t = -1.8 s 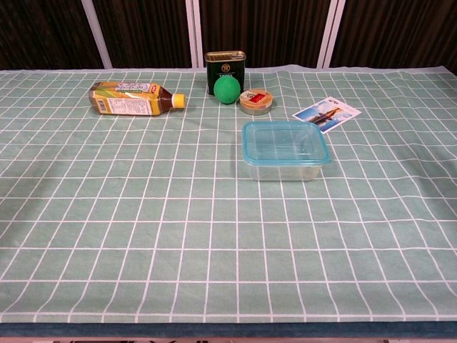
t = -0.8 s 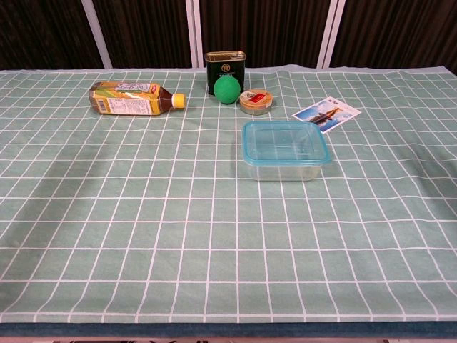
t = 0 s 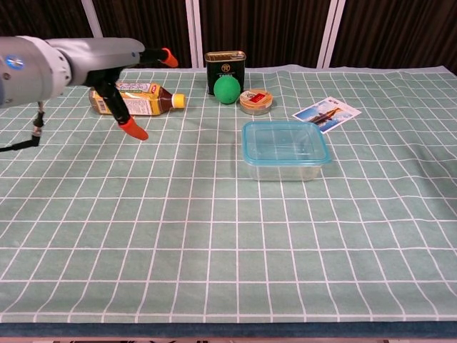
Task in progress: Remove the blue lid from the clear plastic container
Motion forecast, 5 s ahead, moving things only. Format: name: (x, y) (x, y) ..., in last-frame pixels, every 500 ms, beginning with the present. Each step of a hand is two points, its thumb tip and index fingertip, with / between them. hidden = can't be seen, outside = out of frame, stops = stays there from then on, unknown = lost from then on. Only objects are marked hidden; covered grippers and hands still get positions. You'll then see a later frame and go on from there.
blue plastic lid: (285, 143) (285, 143) (285, 143) (287, 143) (279, 141) (247, 140) (227, 159) (228, 181) (228, 179) (238, 175) (248, 176)
clear plastic container: (283, 154) (283, 154) (283, 154) (286, 154) (278, 153) (247, 152) (227, 171) (227, 192) (228, 190) (237, 186) (247, 187)
left robot hand: (146, 138)/(176, 65) (209, 154)/(230, 86) (254, 168)/(270, 104) (273, 176)/(284, 115) (271, 176)/(282, 118) (234, 175)/(259, 118) (206, 193)/(250, 135) (198, 213)/(258, 156) (197, 211)/(259, 154) (207, 207)/(268, 149) (218, 208)/(277, 149)

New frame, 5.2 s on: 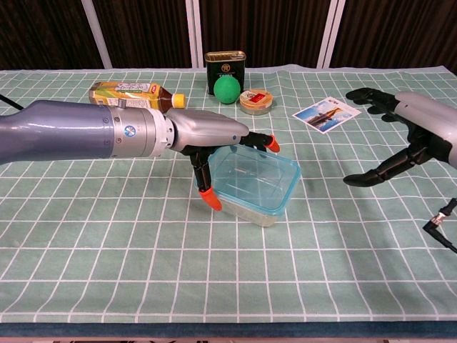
blue plastic lid: (248, 178) (254, 178) (256, 174) (263, 175) (270, 178) (270, 176) (268, 175) (268, 176) (270, 174) (271, 172) (271, 170)
clear plastic container: (248, 189) (253, 189) (255, 185) (262, 187) (269, 190) stops
left robot hand: (220, 209)/(278, 151) (227, 211)/(282, 152) (231, 208)/(281, 148) (239, 209)/(288, 149) (247, 213)/(295, 152) stops
right robot hand: (345, 180)/(347, 96) (334, 198)/(341, 115) (323, 219)/(330, 134) (312, 213)/(322, 128) (300, 212)/(315, 128) (299, 211)/(317, 129) (303, 211)/(321, 130) (303, 207)/(325, 127) (305, 203)/(327, 121) (304, 196)/(330, 117) (303, 191)/(332, 113)

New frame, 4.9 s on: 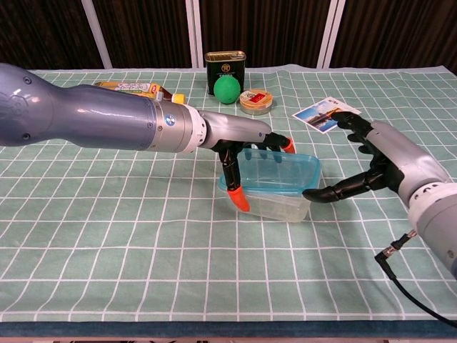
blue plastic lid: (271, 171) (271, 169) (269, 169) (270, 168) (270, 166) (268, 166) (270, 165) (283, 163) (299, 159) (304, 141) (313, 135)
clear plastic container: (269, 188) (270, 185) (268, 185) (268, 189) (268, 189) (266, 187) (269, 187) (273, 189) (278, 191) (279, 188) (273, 196)
left robot hand: (248, 210)/(293, 154) (247, 212)/(296, 150) (248, 212)/(298, 151) (255, 217)/(305, 155) (255, 217)/(305, 154) (248, 215)/(301, 153) (251, 213)/(304, 150) (253, 210)/(305, 148) (253, 203)/(303, 143) (252, 190)/(301, 120) (246, 176)/(298, 109)
right robot hand: (303, 193)/(331, 115) (303, 185)/(333, 106) (301, 186)/(332, 108) (298, 180)/(328, 98) (301, 175)/(313, 123) (305, 174)/(309, 144) (307, 170)/(309, 151) (309, 168)/(312, 158) (310, 165)/(318, 159) (314, 142)/(323, 136) (323, 134)/(333, 128)

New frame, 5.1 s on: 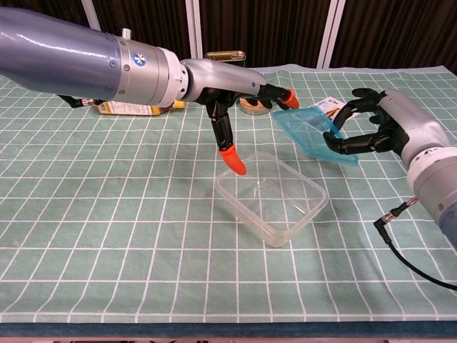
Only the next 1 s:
blue plastic lid: (316, 134) (366, 112) (409, 124)
left robot hand: (244, 174)/(298, 108) (212, 138)/(264, 67) (143, 116)/(196, 36)
right robot hand: (325, 134)/(335, 128) (374, 110)/(383, 104) (424, 112)/(427, 87)

